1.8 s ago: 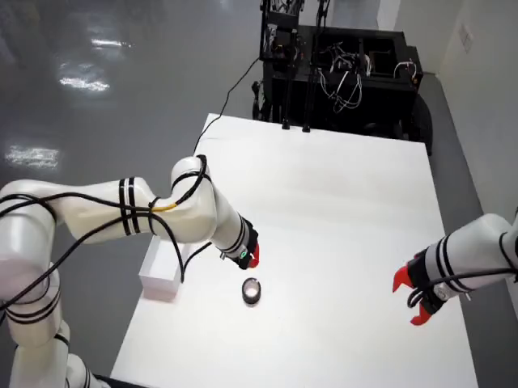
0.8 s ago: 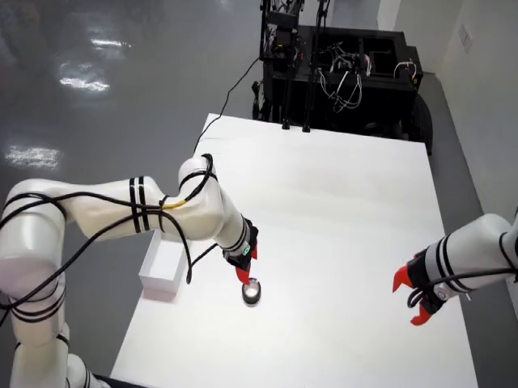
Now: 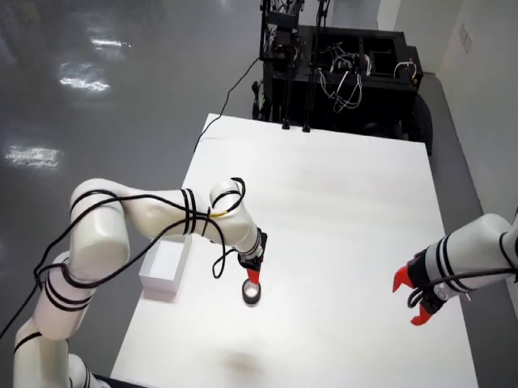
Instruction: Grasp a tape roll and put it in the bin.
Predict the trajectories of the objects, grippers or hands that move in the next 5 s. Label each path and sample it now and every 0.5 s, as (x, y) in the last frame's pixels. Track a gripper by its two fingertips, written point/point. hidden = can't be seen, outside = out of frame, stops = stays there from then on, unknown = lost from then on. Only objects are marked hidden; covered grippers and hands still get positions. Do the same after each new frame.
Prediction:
gripper: (266, 251)/(257, 283) (263, 263)/(256, 294) (258, 279)/(252, 307) (255, 287)/(249, 314) (256, 288)/(251, 315) (260, 288)/(256, 314) (264, 284)/(260, 310) (264, 280)/(260, 306) (261, 280)/(257, 306) (258, 284)/(255, 302) (255, 291)/(255, 292)

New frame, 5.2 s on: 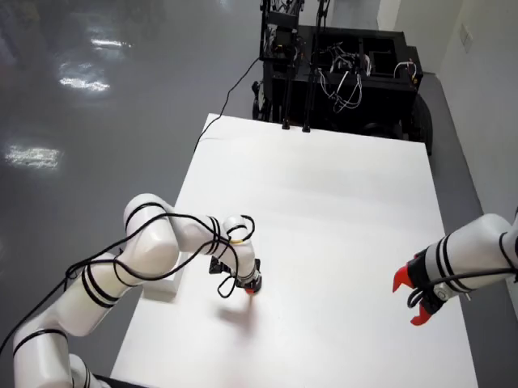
black tape roll: (253, 283) (251, 263) (224, 237) (189, 223) (161, 218) (151, 214) (154, 229) (159, 274) stops
gripper: (255, 292)/(255, 293) (255, 275)/(255, 276) (226, 245)/(226, 246) (190, 228)/(190, 229) (164, 224)/(164, 224) (155, 220)/(155, 221) (158, 206)/(160, 223) (168, 208)/(168, 219) (203, 223)/(203, 224) (242, 244)/(242, 244) (267, 253)/(266, 254)

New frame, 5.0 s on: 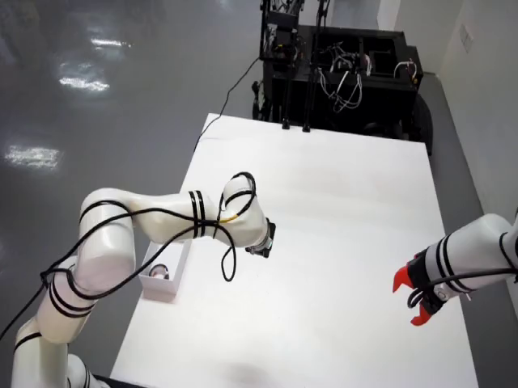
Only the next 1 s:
gripper: (267, 253)/(266, 254) (275, 250)/(275, 251) (278, 256)/(277, 256)

